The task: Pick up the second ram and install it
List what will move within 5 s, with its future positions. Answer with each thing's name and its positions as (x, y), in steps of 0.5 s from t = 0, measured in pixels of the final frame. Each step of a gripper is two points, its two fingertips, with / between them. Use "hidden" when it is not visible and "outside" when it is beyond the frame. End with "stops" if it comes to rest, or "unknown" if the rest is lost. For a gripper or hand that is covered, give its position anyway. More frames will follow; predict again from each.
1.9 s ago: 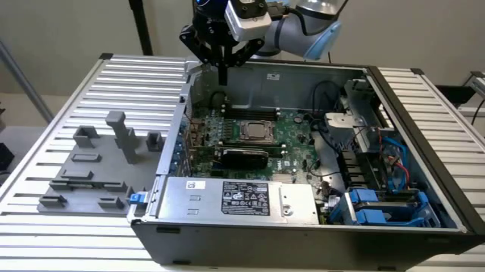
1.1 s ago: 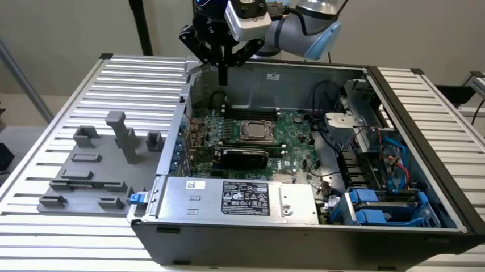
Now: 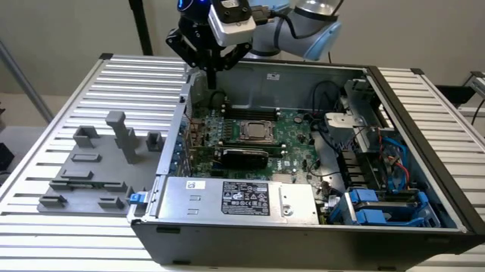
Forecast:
gripper: (212, 87)/(212, 87) (200, 90)/(200, 90) (187, 92)/(186, 92) (173, 95)/(173, 94) (160, 97)/(159, 97) (146, 99)/(145, 99) (132, 101)/(132, 101) (118, 104)/(118, 103) (104, 106)/(104, 106) (90, 108)/(90, 108) (76, 110)/(76, 110)

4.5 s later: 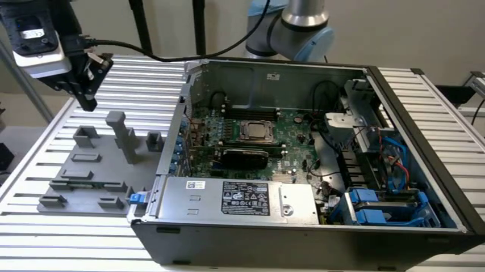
gripper: (90, 108)/(90, 108) (76, 110)/(76, 110) (62, 113)/(62, 113) (56, 115)/(55, 115) (55, 117)/(55, 117) (55, 117)/(55, 117) (55, 117)/(55, 117) (56, 117)/(55, 117) (60, 118)/(60, 118) stops

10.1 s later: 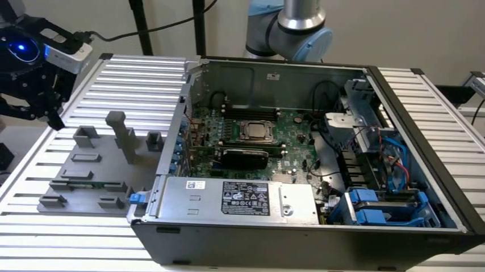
gripper: (58, 127)/(58, 127) (58, 128)/(58, 128) (59, 128)/(58, 129) (59, 129)/(59, 129) (59, 130)/(59, 130) (60, 131)/(60, 132) (61, 133)/(61, 133) (63, 136)/(63, 136) (65, 142)/(65, 143) (69, 147)/(69, 147) (74, 148)/(71, 154)

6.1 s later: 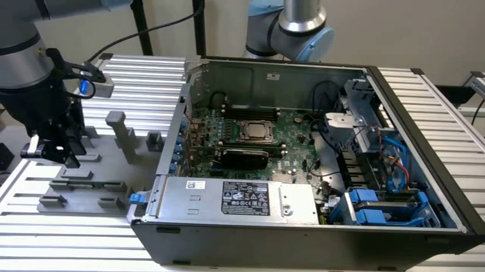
gripper: (81, 156)/(75, 167) (84, 160)/(78, 172) (86, 163)/(81, 175) (88, 166)/(83, 178) (90, 169)/(85, 181) (92, 172)/(87, 183) (93, 174)/(88, 186) (94, 177)/(90, 188) stops

